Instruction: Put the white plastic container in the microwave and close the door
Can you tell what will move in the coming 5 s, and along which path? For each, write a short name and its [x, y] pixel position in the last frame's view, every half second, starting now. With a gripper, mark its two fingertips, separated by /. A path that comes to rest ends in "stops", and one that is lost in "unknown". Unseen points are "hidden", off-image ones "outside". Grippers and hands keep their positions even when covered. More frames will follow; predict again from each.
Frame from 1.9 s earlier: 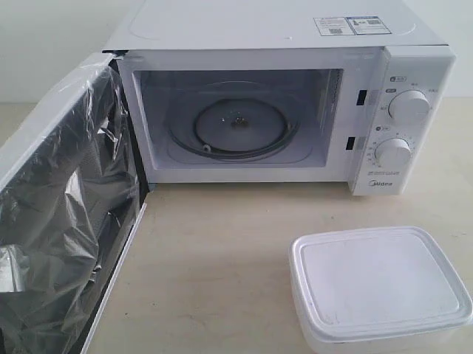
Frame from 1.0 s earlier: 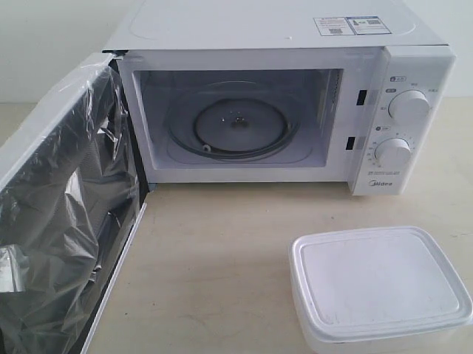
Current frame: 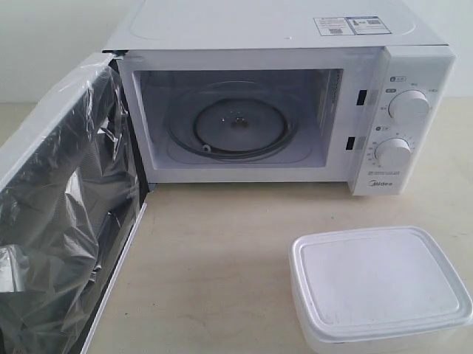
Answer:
white plastic container: [379, 288] [379, 288] [379, 288] [379, 288] [379, 288] [379, 288] [379, 288] [379, 288] [379, 288] [364, 288] [340, 289]
robot's right gripper: outside outside outside outside [466, 251]/[466, 251] outside [380, 263]/[380, 263] [313, 279]/[313, 279] [312, 304]/[312, 304] [332, 346]/[332, 346] [365, 293]/[365, 293]

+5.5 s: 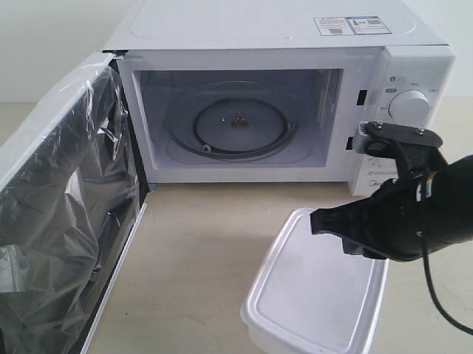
robot's right gripper: [345, 243]/[345, 243] [279, 259]/[279, 259] [251, 286]/[251, 286] [259, 316]/[259, 316] [343, 270]/[343, 270] [385, 249]/[385, 249] [390, 235]/[402, 252] [384, 247]/[389, 268] [397, 255]/[403, 276] [383, 280]/[392, 301] [371, 290]/[381, 309]

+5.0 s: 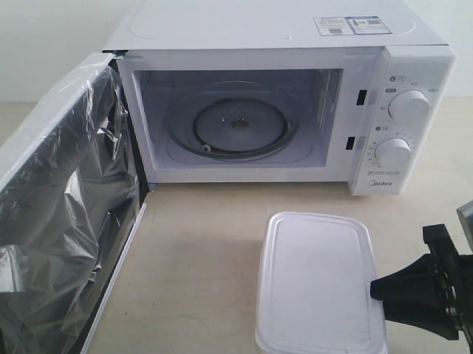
white plastic container: [321, 289] [321, 289] [313, 274] [310, 274] [309, 274] [307, 272] [305, 268] [302, 265] [295, 266] [285, 254] [275, 215]
robot's right gripper: [371, 290]/[381, 309] [369, 289]/[379, 309] [358, 302]/[360, 306] [353, 277]/[366, 304] [358, 257]/[369, 279] [359, 257]/[365, 270] [358, 259]/[364, 272] [361, 263]/[362, 265] [357, 244]/[358, 247] [343, 255]/[344, 257] [344, 197]/[345, 199]

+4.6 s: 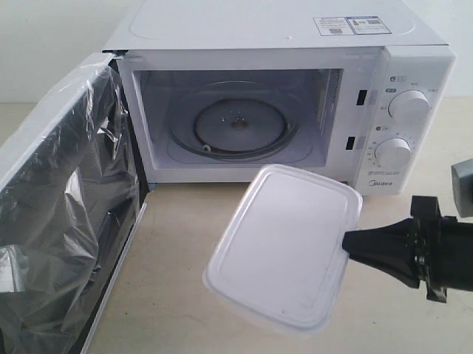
white plastic container: [283, 249] [273, 206] [272, 194] [270, 198] [268, 201] [250, 160] [253, 153] [247, 136] [240, 118] [241, 113] [242, 108]
robot's right gripper: [344, 244]/[345, 246] [336, 196]/[337, 198] [337, 184]/[339, 186] [321, 192]/[323, 194] [314, 185]/[316, 187] [290, 160]/[292, 163] [284, 167]/[285, 169] [256, 151]/[256, 153] [259, 128]/[260, 131] [254, 123]/[254, 126] [256, 109]/[257, 111]

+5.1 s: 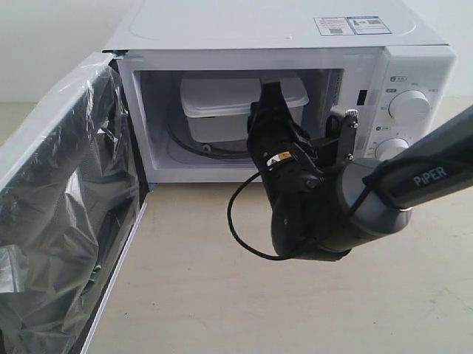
white plastic container: [242, 107] [230, 114] [230, 114] [230, 113] [230, 111] stops
robot's right gripper: [257, 106]/[257, 109] [246, 117]/[246, 117] [235, 139]/[235, 139] [228, 140]/[228, 140] [231, 128]/[231, 128] [239, 125]/[239, 125] [267, 137]/[267, 137] [314, 162]/[314, 162] [337, 175]/[337, 175] [365, 197]/[365, 197] [362, 181]/[362, 181]

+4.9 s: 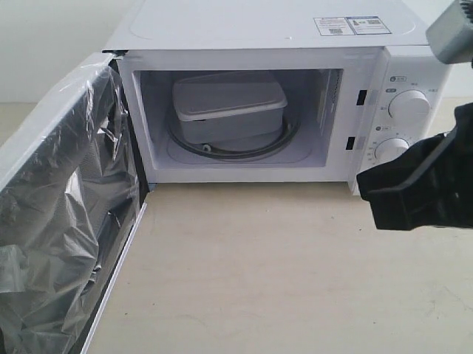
microwave door: [63, 218] [63, 218] [63, 218] [63, 218] [63, 218] [63, 218] [71, 221] [86, 226] [148, 225] [225, 187] [245, 164]
robot's left gripper: outside outside outside outside outside outside outside [8, 207]/[10, 209] [126, 216]/[127, 219] [175, 179]/[176, 182] [124, 115]/[126, 118]
robot's right gripper: [362, 181]/[362, 181] [362, 179]/[362, 179] [363, 180]/[363, 180] [364, 181]/[364, 181] [364, 182]/[364, 182] [398, 168]/[398, 168] [396, 163]/[396, 163] [395, 154]/[395, 154] [472, 2]/[472, 2] outside [417, 99]/[417, 99]

